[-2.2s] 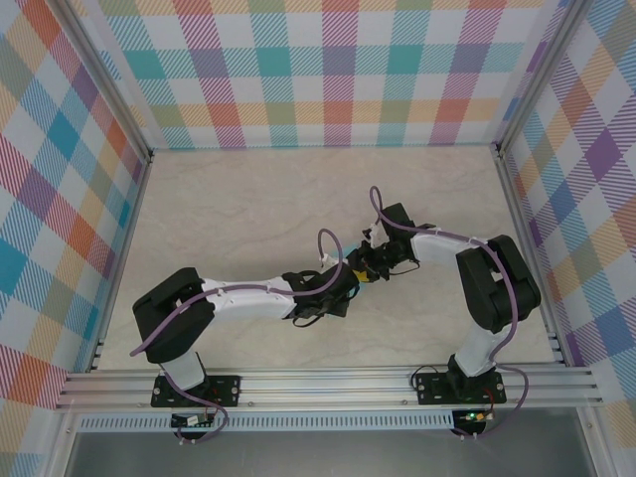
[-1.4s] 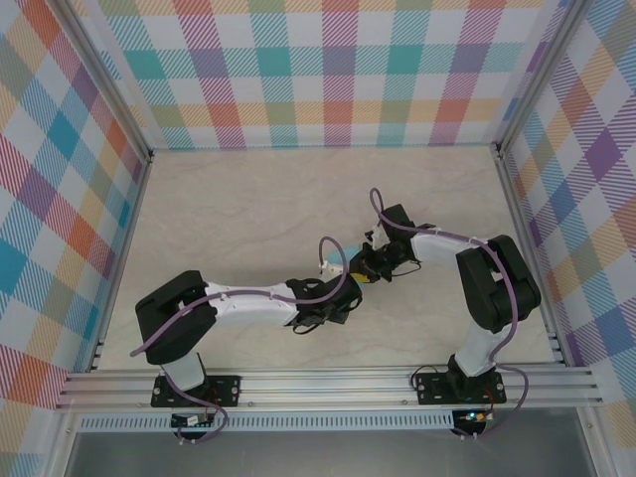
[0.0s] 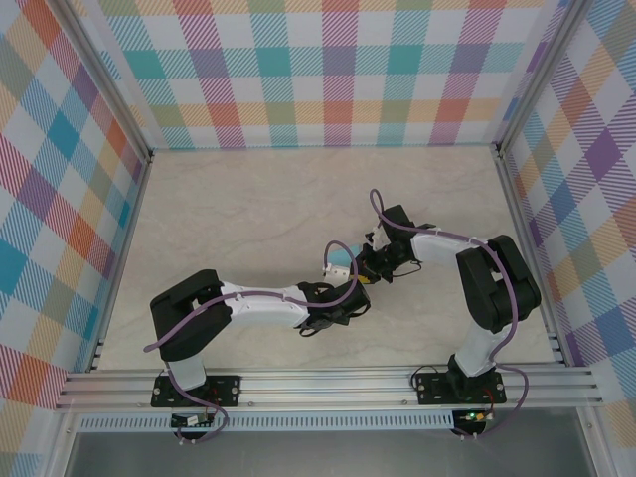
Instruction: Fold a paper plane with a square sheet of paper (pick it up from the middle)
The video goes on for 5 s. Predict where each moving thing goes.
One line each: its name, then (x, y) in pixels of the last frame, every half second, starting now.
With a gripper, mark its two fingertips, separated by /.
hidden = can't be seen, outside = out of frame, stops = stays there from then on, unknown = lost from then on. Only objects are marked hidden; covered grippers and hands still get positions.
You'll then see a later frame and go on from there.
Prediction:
robot's right gripper: (349, 277)/(351, 278) (349, 277)/(351, 279) (349, 277)/(353, 280) (353, 258)/(361, 263) (344, 275)/(347, 276) (338, 277)/(340, 278) (333, 274)/(335, 276) stops

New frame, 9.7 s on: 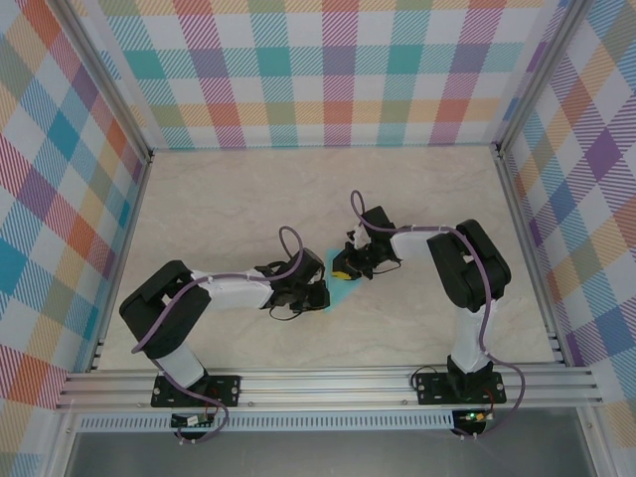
robot's left gripper: (324, 303)/(326, 303) (314, 289)/(320, 287) (336, 292)/(340, 291) (333, 299)/(337, 297) (329, 301)/(332, 300) (325, 304)/(329, 303) (318, 310)/(321, 309) (336, 293)/(340, 291) (329, 304)/(332, 303) (325, 306)/(328, 304) (323, 308)/(325, 307)

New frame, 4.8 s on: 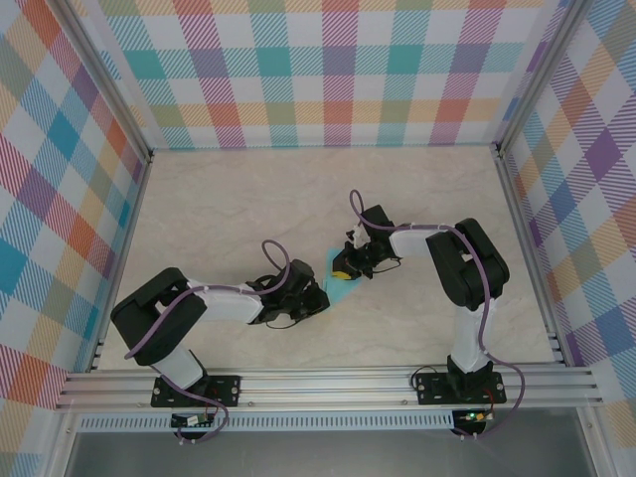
robot's left gripper: (324, 307)/(327, 306) (311, 311)/(315, 310) (334, 290)/(338, 289) (327, 295)/(329, 294) stops
robot's right gripper: (331, 275)/(333, 276) (331, 275)/(333, 276) (331, 275)/(333, 276) (331, 273)/(333, 275) (338, 264)/(338, 264) (331, 282)/(331, 282) (334, 278)/(334, 278) (340, 265)/(340, 265) (346, 255)/(346, 255) (356, 244)/(356, 244) (357, 237)/(357, 237)

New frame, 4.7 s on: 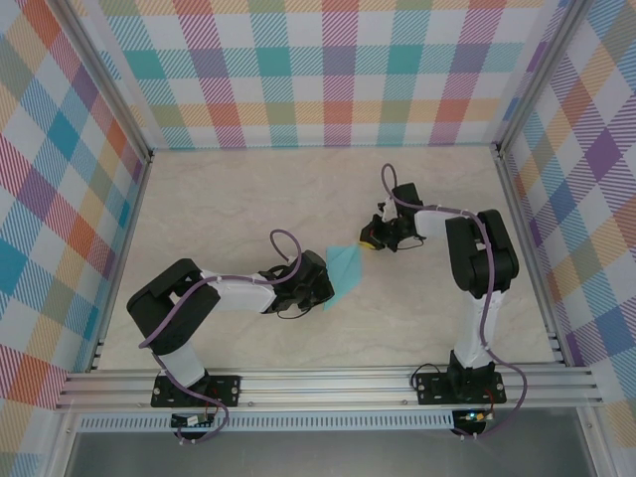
robot's left gripper: (329, 293)/(329, 293) (329, 293)/(329, 293) (329, 293)/(329, 293) (330, 293)/(330, 293) (330, 293)/(330, 293) (331, 293)/(331, 293) (327, 295)/(328, 294) (339, 279)/(341, 278) (332, 294)/(335, 292) (326, 304)/(328, 303) (312, 313)/(315, 311)
robot's right gripper: (359, 241)/(359, 241) (341, 263)/(341, 263) (335, 284)/(335, 284) (345, 262)/(345, 262) (356, 243)/(356, 243) (346, 252)/(346, 252) (340, 271)/(340, 271) stops

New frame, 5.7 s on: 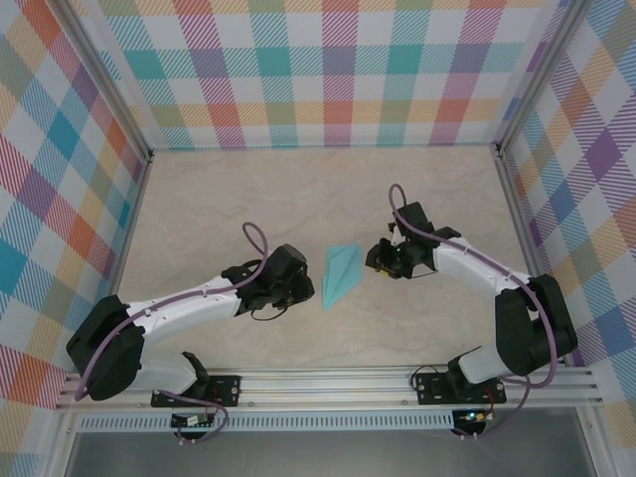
light blue folded paper: (341, 272) (341, 272) (341, 272) (341, 272) (341, 271) (341, 271) (340, 271) (338, 270) (337, 269) (355, 260) (378, 248)
robot's left gripper: (305, 292)/(309, 290) (303, 294)/(308, 292) (313, 284)/(318, 282) (330, 269)/(334, 268) (328, 274)/(332, 272) (326, 276)/(331, 275) (326, 275)/(330, 274) (326, 275)/(329, 274) (325, 275)/(328, 274) (310, 268)/(316, 265) (276, 278)/(287, 274)
robot's right gripper: (368, 264)/(376, 268) (372, 259)/(383, 266) (371, 281)/(382, 288) (357, 275)/(367, 282) (355, 277)/(363, 283) (352, 275)/(359, 281) (346, 268)/(353, 275) (341, 264)/(347, 270) (339, 264)/(343, 268) (343, 257)/(343, 257) (375, 244)/(376, 244)

